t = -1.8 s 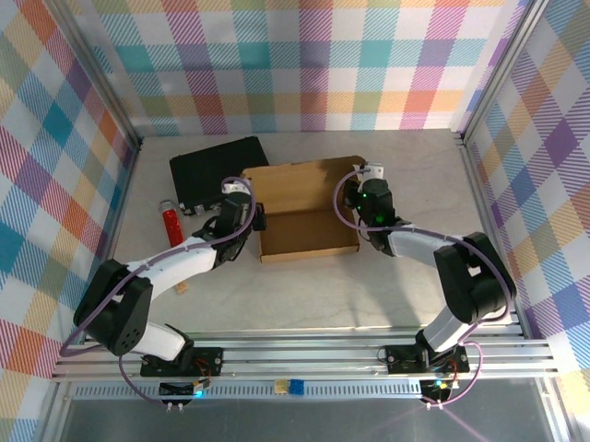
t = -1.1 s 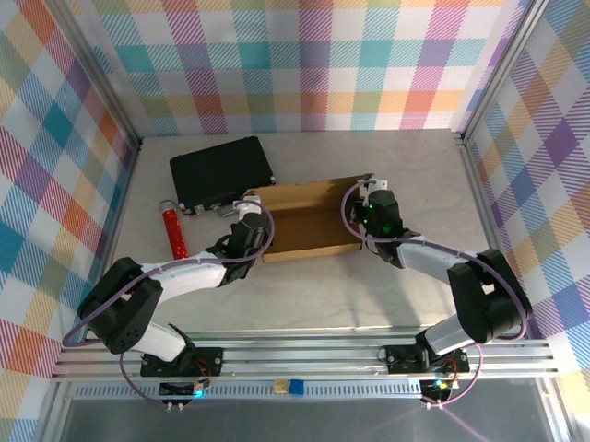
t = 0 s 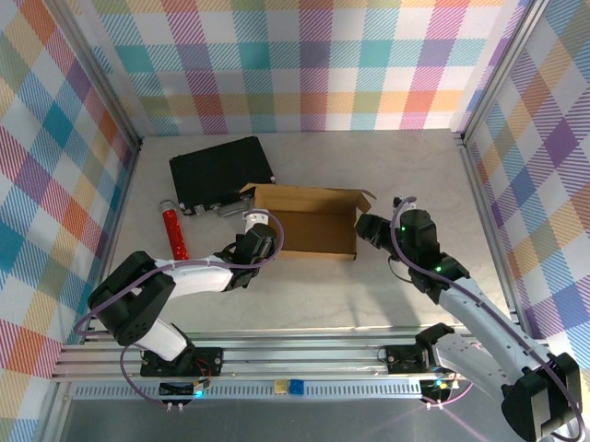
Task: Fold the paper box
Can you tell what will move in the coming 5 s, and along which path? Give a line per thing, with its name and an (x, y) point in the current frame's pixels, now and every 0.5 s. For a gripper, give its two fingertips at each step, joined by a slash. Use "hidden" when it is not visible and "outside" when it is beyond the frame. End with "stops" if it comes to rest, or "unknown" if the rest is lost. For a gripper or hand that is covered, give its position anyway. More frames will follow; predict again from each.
brown cardboard box: (307, 221) (307, 221) (307, 222) (307, 224) (308, 225) (311, 225) (311, 227) (310, 232) (311, 231) (308, 227) (306, 233)
robot's left gripper: (262, 232)/(262, 232) (241, 204)/(266, 203) (211, 166)/(227, 147) (241, 188)/(252, 169) (252, 199)/(261, 184) (256, 201)/(264, 186) (257, 204)/(264, 192) (259, 207)/(264, 197) (259, 207)/(264, 196) (259, 203)/(264, 191) (255, 225)/(261, 215)
robot's right gripper: (359, 219)/(373, 223) (383, 183)/(400, 189) (377, 154)/(389, 172) (361, 177)/(370, 195) (358, 195)/(366, 213) (355, 191)/(361, 207) (355, 197)/(360, 209) (355, 203)/(360, 212) (355, 199)/(361, 210) (354, 195)/(360, 205) (354, 212)/(359, 220)

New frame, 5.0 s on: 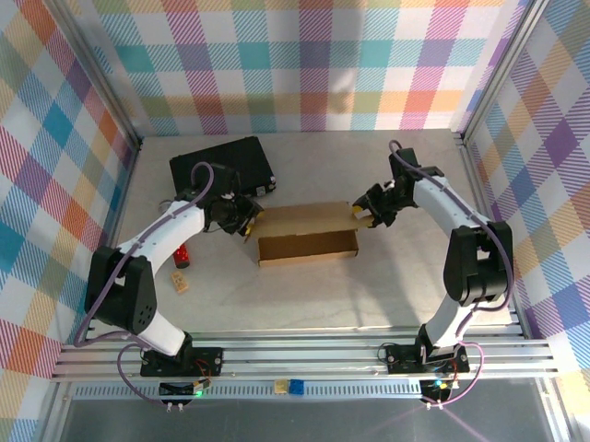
robot's left gripper: (254, 225)/(261, 216) (253, 236)/(260, 228) (251, 241)/(258, 235) (250, 247)/(255, 243) (251, 246)/(254, 244) (245, 237)/(254, 233) (252, 238)/(258, 235) (253, 236)/(259, 233) (250, 234)/(261, 229) (235, 215)/(255, 203) (228, 234)/(250, 217)
robot's right gripper: (354, 213)/(359, 221) (358, 227)/(363, 233) (359, 226)/(372, 236) (345, 233)/(358, 244) (347, 245)/(356, 250) (350, 242)/(358, 247) (351, 242)/(357, 245) (356, 238)/(361, 239) (357, 238)/(357, 238) (350, 238)/(350, 238) (348, 242)/(349, 242)

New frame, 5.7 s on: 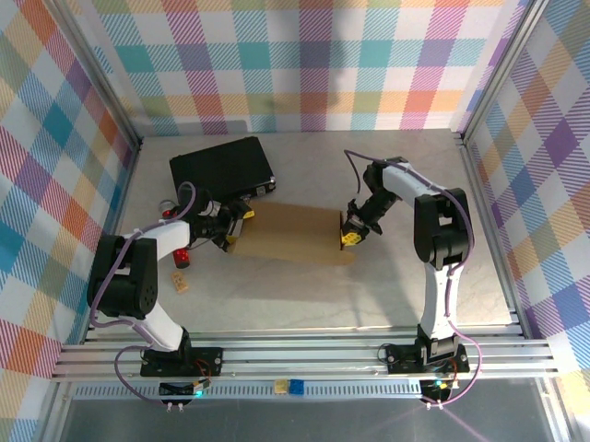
brown cardboard box: (290, 233) (295, 227) (289, 216) (290, 218) (292, 224) (294, 229) (293, 229) (291, 227) stops
robot's left gripper: (243, 239)/(253, 215) (247, 225)/(251, 210) (242, 221)/(245, 207) (239, 227)/(243, 212) (239, 230)/(244, 215) (245, 249)/(254, 230) (246, 251)/(255, 234) (241, 242)/(249, 231) (238, 244)/(243, 237) (240, 246)/(245, 241) (244, 243)/(244, 243)
robot's right gripper: (344, 244)/(344, 244) (344, 240)/(344, 240) (339, 223)/(353, 232) (347, 197)/(359, 222) (349, 207)/(360, 230) (335, 241)/(345, 259) (321, 238)/(326, 248) (320, 240)/(323, 248) (319, 239)/(323, 246) stops

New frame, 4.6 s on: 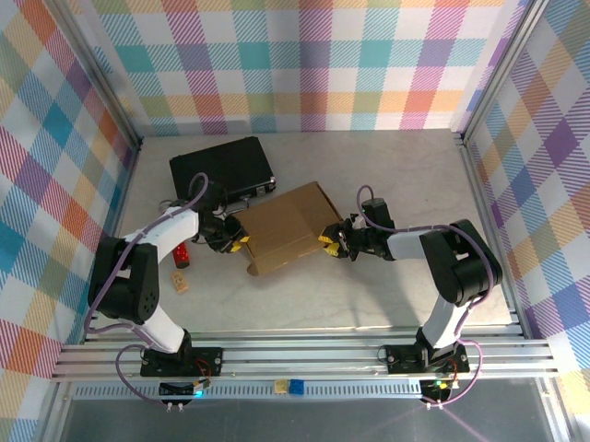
brown cardboard box: (289, 227) (289, 224) (292, 229) (291, 228) (290, 226) (291, 225) (291, 224) (298, 217) (303, 224) (311, 226) (317, 227)
robot's left gripper: (241, 246)/(245, 242) (243, 244)/(243, 244) (245, 242)/(245, 242) (243, 243)/(243, 243) (242, 242)/(242, 242) (242, 242)/(242, 242) (242, 243)/(243, 242) (215, 205)/(230, 194) (215, 202)/(226, 193) (242, 204)/(260, 216) (278, 206)/(290, 230)
robot's right gripper: (319, 239)/(323, 246) (320, 229)/(330, 246) (342, 205)/(353, 227) (350, 212)/(362, 235) (338, 200)/(346, 223) (325, 204)/(331, 224) (326, 206)/(330, 217) (333, 200)/(339, 213) (345, 208)/(349, 224) (357, 215)/(360, 231) (359, 216)/(362, 231)

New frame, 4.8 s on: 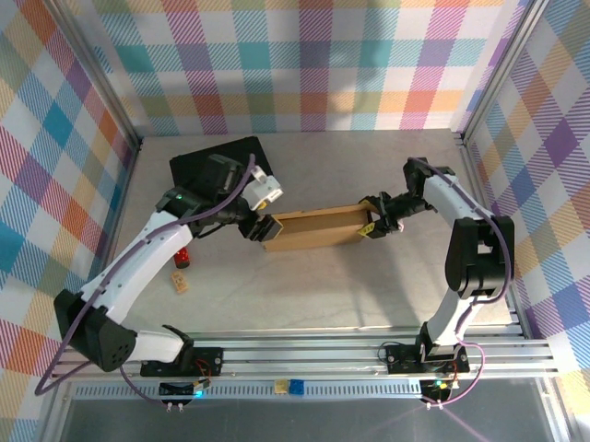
robot's left gripper: (266, 207)/(280, 226) (280, 205)/(293, 237) (285, 203)/(296, 235) (293, 212)/(301, 243) (291, 211)/(298, 238) stops
robot's right gripper: (356, 216)/(359, 231) (361, 216)/(364, 231) (361, 215)/(364, 230) (361, 215)/(364, 229) (361, 214)/(364, 230) (366, 198)/(372, 222) (404, 172)/(411, 186) (382, 201)/(394, 197) (374, 202)/(381, 196) (371, 202)/(375, 199) (373, 198)/(373, 198)

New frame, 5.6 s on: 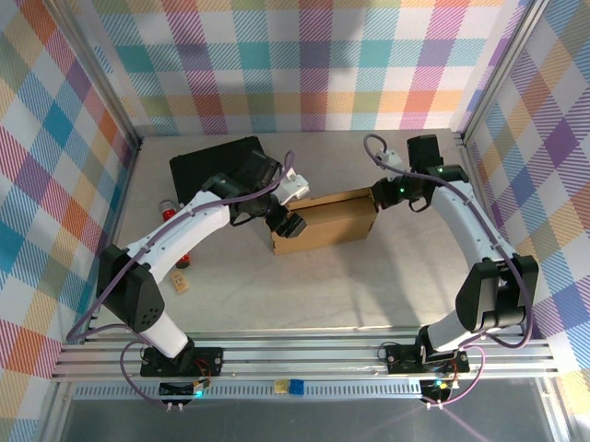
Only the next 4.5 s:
brown cardboard box: (324, 221) (319, 219) (317, 216) (316, 215) (315, 213) (315, 213) (315, 215) (316, 226) stops
robot's left gripper: (283, 204)/(301, 225) (271, 199)/(292, 207) (244, 201)/(263, 202) (248, 209)/(261, 211) (255, 207)/(260, 207) (259, 202)/(259, 202) (261, 204)/(261, 204) (262, 210)/(262, 210) (256, 211)/(268, 207) (231, 225)/(246, 191)
robot's right gripper: (373, 194)/(373, 194) (367, 188)/(367, 188) (365, 185)/(365, 185) (364, 184)/(364, 184) (363, 183)/(363, 183) (363, 183)/(363, 183) (362, 184)/(362, 184) (362, 191)/(362, 191) stops

